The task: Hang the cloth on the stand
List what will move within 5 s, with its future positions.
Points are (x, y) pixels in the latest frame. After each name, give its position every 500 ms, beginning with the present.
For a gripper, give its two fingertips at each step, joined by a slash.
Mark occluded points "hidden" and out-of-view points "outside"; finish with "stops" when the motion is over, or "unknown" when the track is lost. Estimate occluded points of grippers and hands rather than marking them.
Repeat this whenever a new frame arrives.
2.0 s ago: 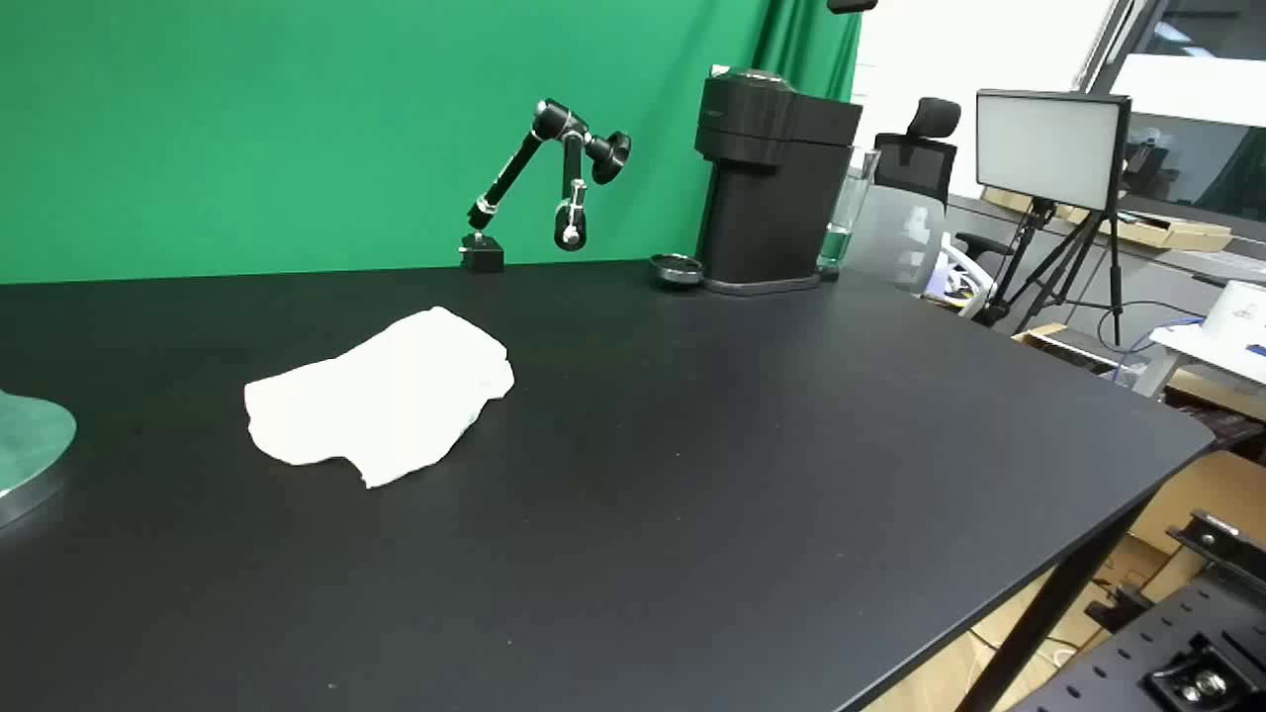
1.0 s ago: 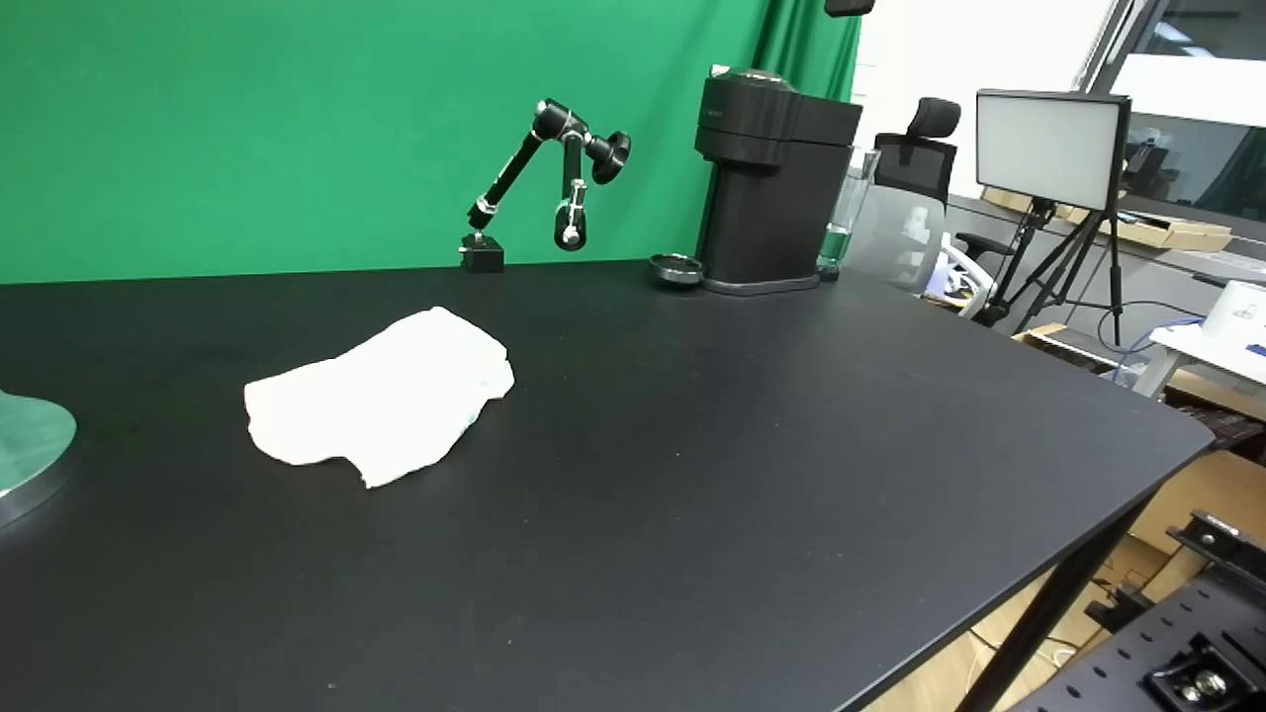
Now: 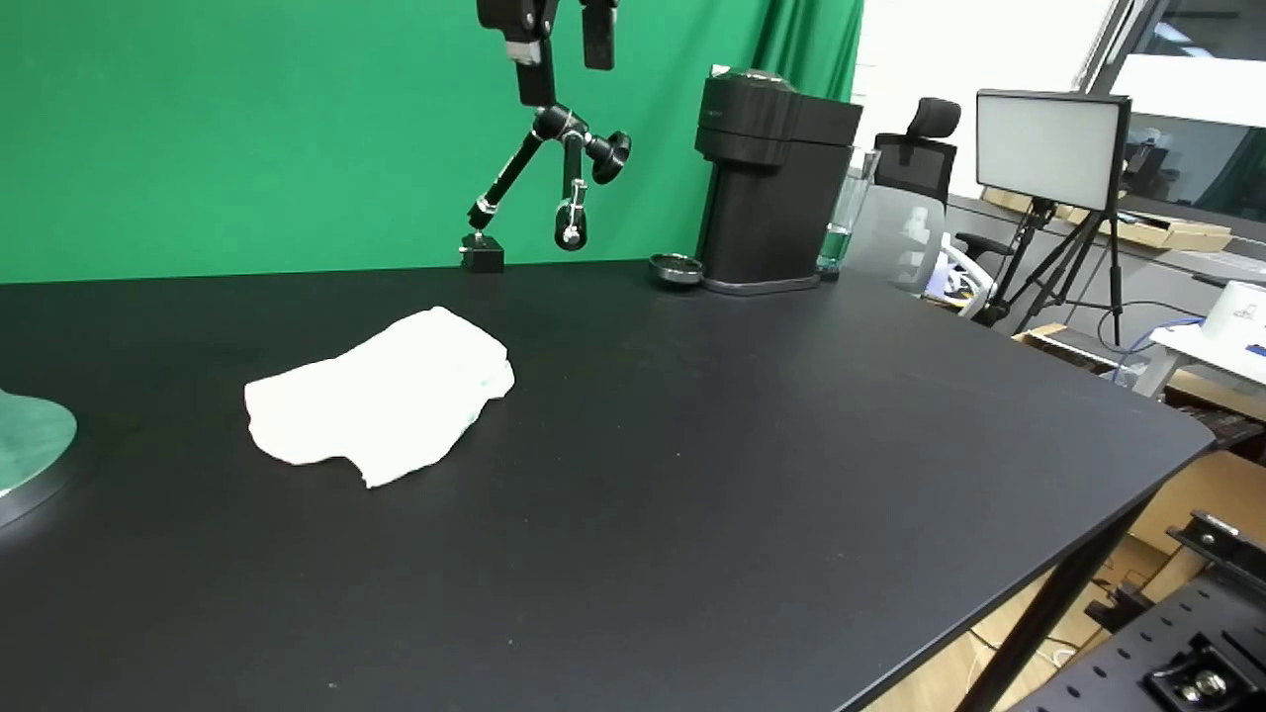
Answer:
white patterned cloth: (386, 396) (386, 396) (386, 396) (386, 396) (386, 396) (386, 396) (386, 396) (386, 394) (386, 390) (422, 289) (503, 177)
gripper: (592, 66)/(539, 101) (569, 73)/(521, 109) (495, 139)/(479, 184) (449, 204)/(458, 249) (387, 252)/(405, 294) (381, 286)/(399, 324) (436, 304)/(455, 340) (456, 332)/(465, 352) (448, 326)/(448, 327) (455, 210)/(455, 211) (549, 73)/(549, 74)

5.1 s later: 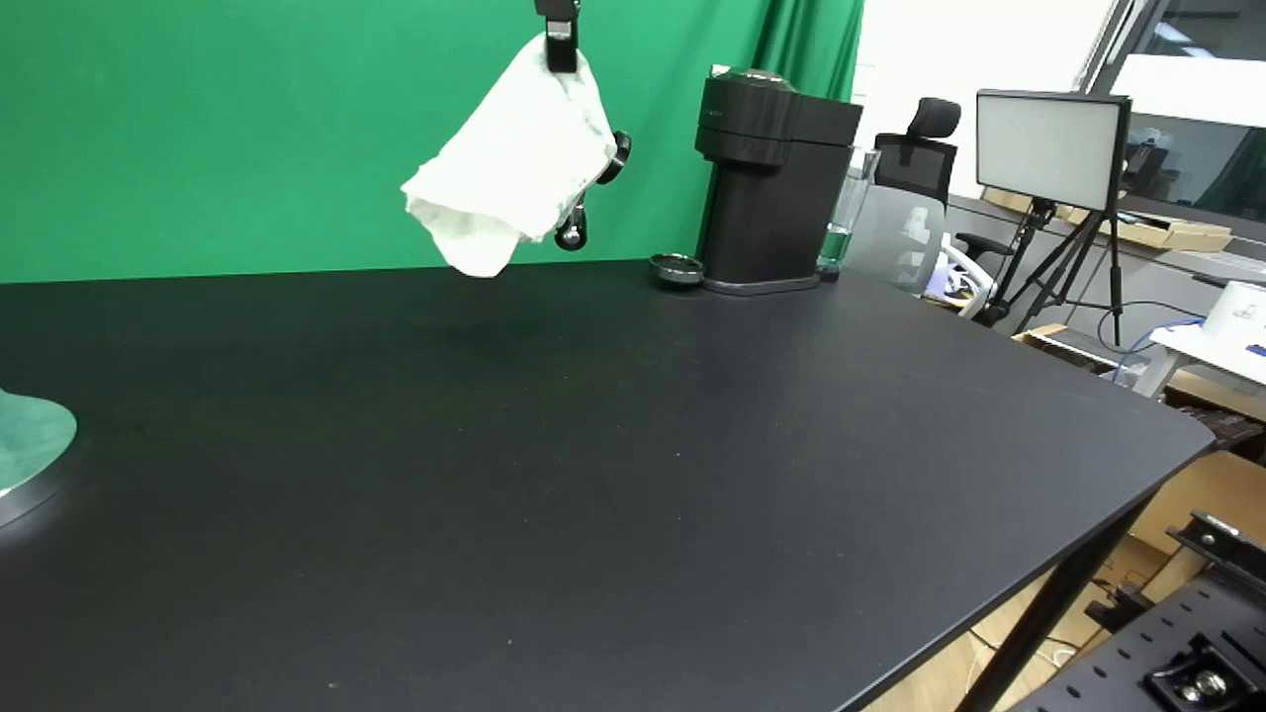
white patterned cloth: (514, 162) (570, 146) (593, 146) (602, 137) (575, 79) (556, 91) (547, 139) (540, 176) (540, 213) (560, 256) (578, 279)
gripper: (562, 66)/(562, 67) (633, 51)/(633, 52) (654, 64)/(654, 64) (646, 60)/(645, 60) outside outside (583, 56)/(583, 57) (579, 94)/(578, 94) (582, 130)/(581, 130) (596, 130)/(569, 139) (593, 106)/(531, 126)

